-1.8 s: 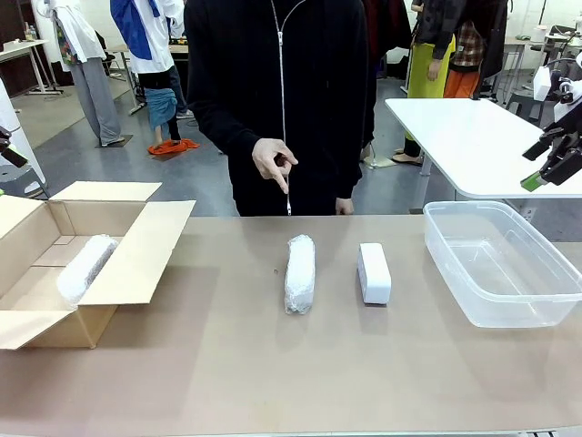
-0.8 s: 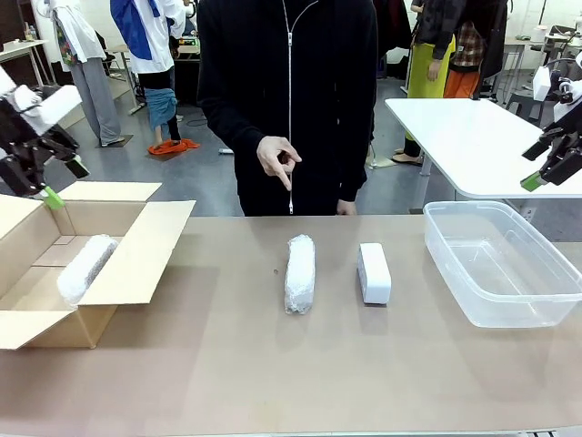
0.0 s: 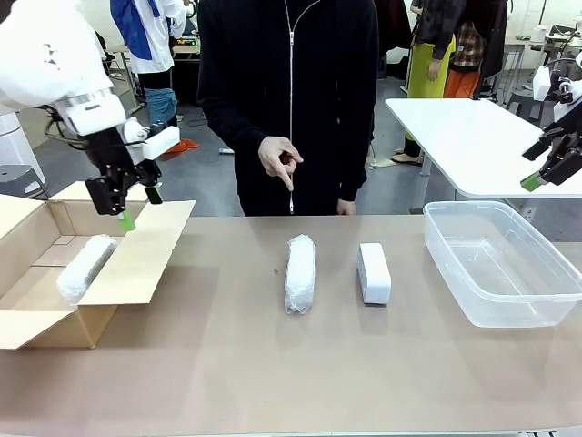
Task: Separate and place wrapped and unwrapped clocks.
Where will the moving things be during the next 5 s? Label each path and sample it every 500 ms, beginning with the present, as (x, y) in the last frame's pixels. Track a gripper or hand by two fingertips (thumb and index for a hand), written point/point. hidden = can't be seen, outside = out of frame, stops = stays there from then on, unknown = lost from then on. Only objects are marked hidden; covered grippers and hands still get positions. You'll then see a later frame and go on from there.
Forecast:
robot's left gripper: (128, 228)/(154, 204) (167, 231)/(181, 208) (216, 230)/(202, 209) (244, 249)/(220, 231) (270, 251)/(242, 235) (288, 252)/(257, 240) (308, 251)/(275, 241) (314, 256)/(280, 247) (318, 260)/(284, 252) (313, 265)/(279, 257) (314, 271)/(280, 262)

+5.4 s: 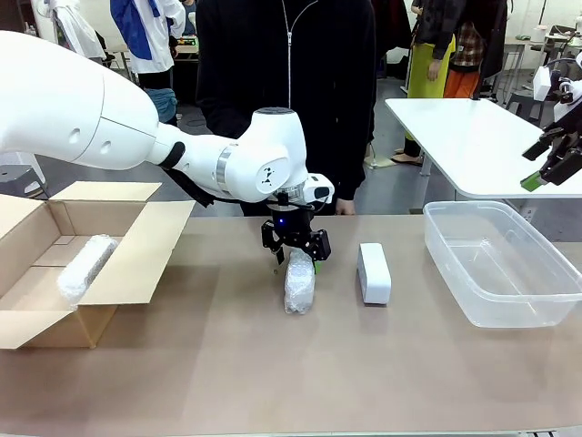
bubble-wrapped white clock: (300, 274) (300, 274) (296, 275) (284, 268) (261, 252) (238, 235) (220, 220) (207, 205) (209, 209) stops
hand on the left: (301, 163)/(292, 190) (301, 163)/(292, 190) (300, 164)/(291, 190) (291, 171)/(282, 194) (270, 189)/(261, 205) (249, 207)/(240, 215) (240, 214)/(232, 219) stops
robot's left gripper: (315, 270)/(281, 262) (312, 272)/(286, 265) (304, 272)/(296, 269) (306, 273)/(288, 265) (282, 268)/(275, 264) (260, 246)/(249, 234) (231, 224)/(230, 222) (220, 219)/(222, 204) stops

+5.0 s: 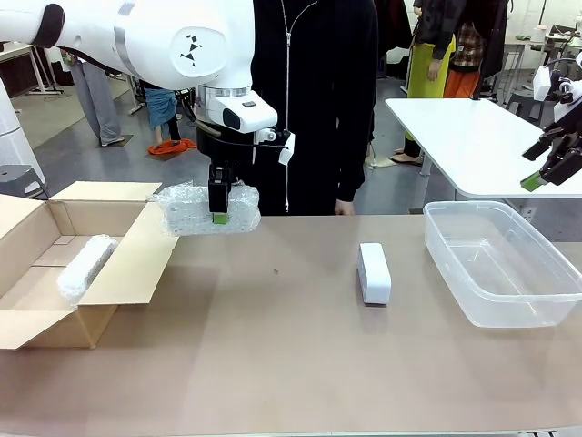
bubble-wrapped white clock: (209, 209) (187, 202) (164, 195) (134, 188) (80, 199) (37, 214) (20, 220) (21, 232) (26, 239) (31, 241) (38, 245)
robot's left gripper: (221, 223)/(223, 208) (221, 223)/(223, 208) (202, 211)/(201, 196) (155, 198)/(150, 183) (104, 205)/(94, 190) (63, 217)/(49, 205) (43, 222)/(26, 213) (43, 231)/(24, 224) (47, 238)/(27, 232) (55, 238)/(36, 232) (54, 238)/(35, 233)

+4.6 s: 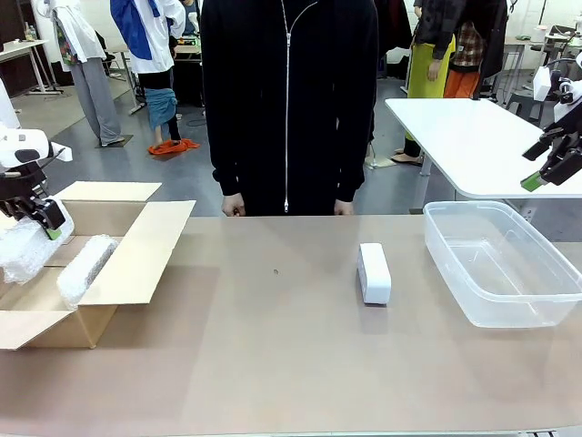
bubble-wrapped white clock: (33, 241) (40, 246) (47, 250) (53, 253) stops
robot's left gripper: (55, 238)/(36, 232) (54, 238)/(35, 233) (80, 247)/(58, 238) (81, 244)/(52, 232) (76, 229)/(46, 215) (80, 224)/(50, 207) stops

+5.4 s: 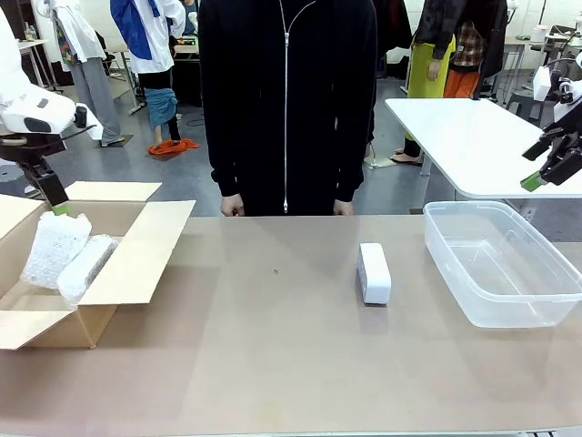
hand on the left: (242, 215)/(231, 218) (242, 215)/(231, 218) (242, 215)/(232, 218) (243, 215)/(232, 218) (243, 215)/(232, 218) (242, 215)/(231, 218) (239, 215)/(228, 218) (234, 215)/(223, 219) (229, 216)/(219, 221) (240, 216)/(229, 219) (240, 215)/(229, 218)
hand on the right: (336, 216)/(345, 220) (336, 216)/(345, 220) (336, 216)/(345, 220) (336, 216)/(345, 220) (342, 211)/(352, 214) (363, 183)/(375, 181) (341, 158)/(368, 169) (330, 168)/(363, 185) stops
robot's left gripper: (63, 214)/(41, 187) (26, 208)/(24, 176) (13, 207)/(27, 174) (19, 208)/(38, 175) (26, 205)/(46, 173) (33, 199)/(54, 164) stops
robot's right gripper: (529, 159)/(527, 187) (529, 159)/(527, 187) (529, 159)/(527, 187) (529, 159)/(527, 187) (529, 159)/(527, 187) (529, 159)/(527, 187) (529, 159)/(527, 187) (529, 159)/(527, 187) (529, 159)/(527, 187) (529, 159)/(527, 187) (494, 146)/(499, 178)

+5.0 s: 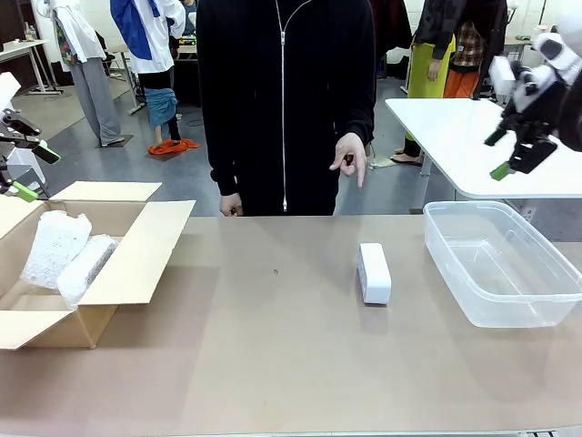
robot's right gripper: (494, 146)/(499, 178) (425, 133)/(446, 168) (370, 158)/(405, 190) (342, 197)/(386, 222) (344, 233)/(391, 250) (335, 257)/(380, 272) (346, 252)/(388, 263) (344, 254)/(386, 263) (350, 263)/(392, 270) (354, 265)/(396, 271) (349, 277)/(390, 283)

